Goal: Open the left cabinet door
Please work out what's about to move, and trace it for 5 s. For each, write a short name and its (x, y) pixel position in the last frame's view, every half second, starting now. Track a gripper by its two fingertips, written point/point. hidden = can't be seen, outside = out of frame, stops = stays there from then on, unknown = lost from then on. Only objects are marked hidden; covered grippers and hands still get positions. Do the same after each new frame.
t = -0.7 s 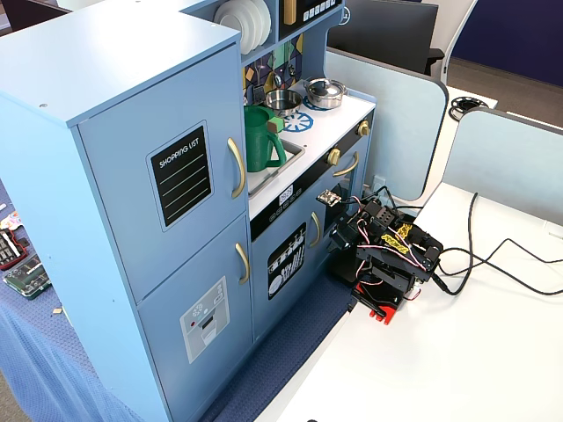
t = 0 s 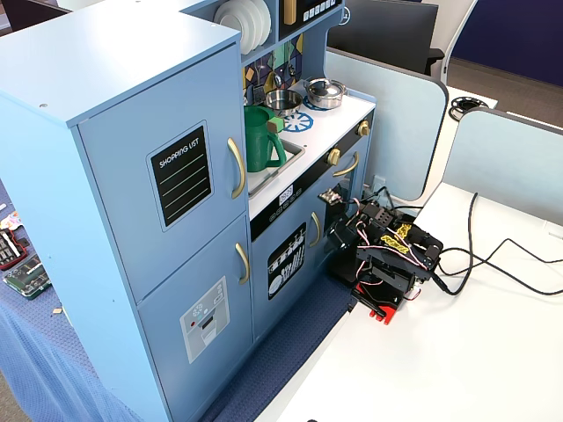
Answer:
blue cabinet door with shopping list: (174, 168) (174, 168) (174, 168) (174, 168) (174, 168) (179, 171) (189, 176) (192, 179) (197, 184) (202, 193) (207, 203)
black robot gripper: (325, 251)/(326, 249) (298, 225)/(301, 220) (271, 199)/(275, 191) (249, 179)/(254, 167) (243, 184)/(248, 167) (240, 196)/(241, 177) (253, 206)/(250, 185) (277, 197)/(273, 177) (291, 198)/(286, 179) (289, 215)/(285, 194) (288, 231)/(284, 210)

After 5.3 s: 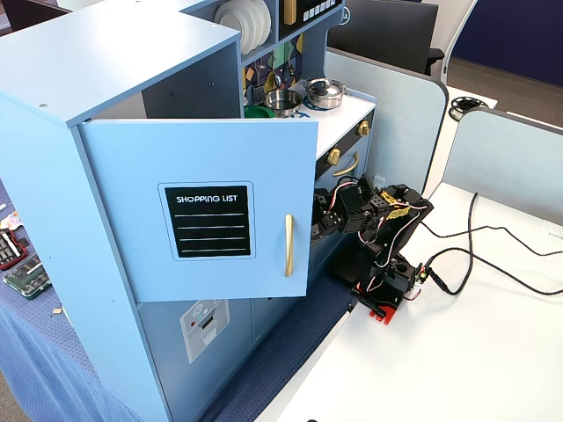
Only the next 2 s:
black robot gripper: (287, 241)/(283, 220) (294, 224)/(292, 210) (305, 219)/(304, 212) (328, 253)/(330, 250) (330, 254)/(332, 251)

